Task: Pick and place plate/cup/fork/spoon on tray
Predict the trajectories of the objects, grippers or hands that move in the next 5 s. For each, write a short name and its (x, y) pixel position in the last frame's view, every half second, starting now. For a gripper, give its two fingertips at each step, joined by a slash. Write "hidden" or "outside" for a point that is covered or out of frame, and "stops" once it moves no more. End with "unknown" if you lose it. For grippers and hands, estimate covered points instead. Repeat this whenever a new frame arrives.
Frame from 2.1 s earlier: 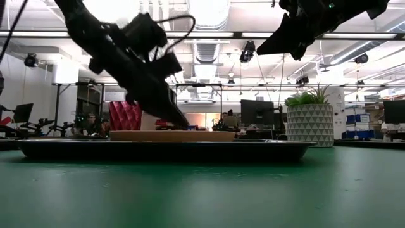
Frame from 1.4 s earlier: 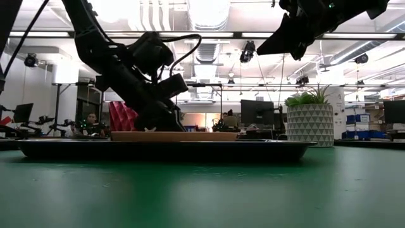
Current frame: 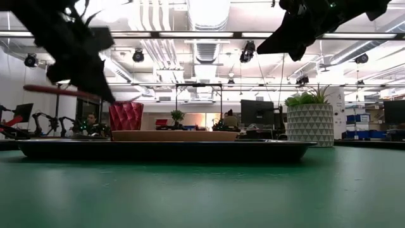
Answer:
tan plate: (174, 137) (174, 137) (174, 137) (174, 137) (184, 137) (188, 137) stops
red-handled fork: (81, 94) (67, 118) (70, 136) (75, 141) (75, 141) (77, 141) (80, 141) (83, 141) stops
robot's left gripper: (122, 97)/(123, 97) (100, 126)/(101, 126) (104, 134)/(107, 133) (118, 126)/(121, 125) (130, 134)/(133, 134) (106, 135)/(108, 134) (90, 142)/(93, 143) (104, 136)/(106, 137) (105, 142)/(107, 143) (94, 142)/(96, 142) (95, 118)/(97, 117)

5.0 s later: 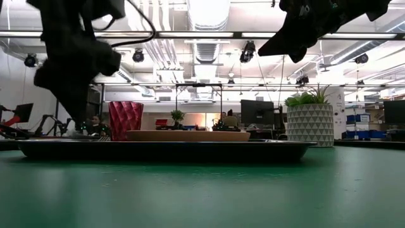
robot's left gripper: (95, 118)/(97, 117) outside outside outside outside outside outside outside outside outside outside
robot's right gripper: (261, 51)/(261, 51) (256, 28)/(256, 28) (253, 19)/(253, 19) (253, 19)/(253, 19) (254, 21)/(254, 21) (254, 21)/(254, 21) (254, 22)/(254, 22) (255, 24)/(255, 24) stops

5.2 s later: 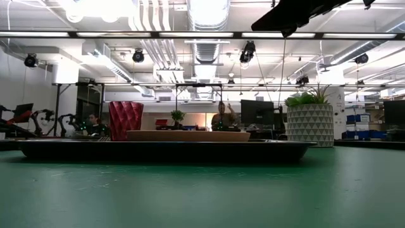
blue-handled spoon: hidden hidden hidden (54, 103) (70, 115) (87, 128) (96, 136) (96, 136) hidden hidden hidden
robot's left gripper: outside outside outside (94, 104)/(94, 104) (127, 118)/(127, 118) (125, 131)/(126, 131) (125, 137)/(126, 137) (125, 137)/(126, 137) (125, 137)/(126, 137) (131, 109)/(132, 108) (142, 59)/(142, 59)
robot's right gripper: (256, 26)/(256, 26) (256, 26)/(256, 26) (256, 26)/(256, 26) (257, 28)/(257, 28) (260, 36)/(260, 36) (261, 38)/(261, 38) stops

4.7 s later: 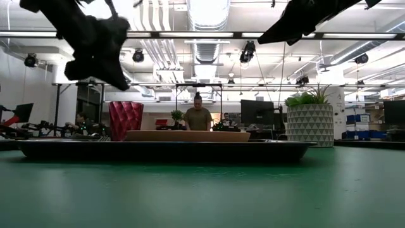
robot's left gripper: (135, 88)/(136, 87) (134, 52)/(134, 51) (114, 50)/(113, 49) (102, 56)/(101, 55) (98, 62)/(97, 62) (100, 56)/(99, 55) (100, 56)/(100, 56) (97, 45)/(96, 45) (98, 57)/(97, 57) (100, 54)/(100, 53) (102, 60)/(101, 60)
robot's right gripper: (262, 39)/(262, 39) (264, 44)/(264, 44) (266, 35)/(266, 35) (273, 25)/(273, 25) (291, 25)/(291, 25) (297, 32)/(297, 32) (311, 29)/(311, 29) (323, 33)/(323, 33) (326, 43)/(326, 43) (324, 50)/(323, 50) (323, 54)/(323, 54)

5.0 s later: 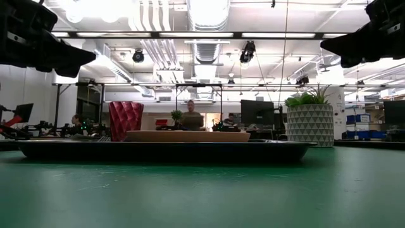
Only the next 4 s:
robot's left gripper: (102, 60)/(101, 60) (103, 66)/(102, 66) (104, 72)/(103, 72) (104, 79)/(104, 79) (104, 86)/(104, 86) (104, 92)/(103, 92) stops

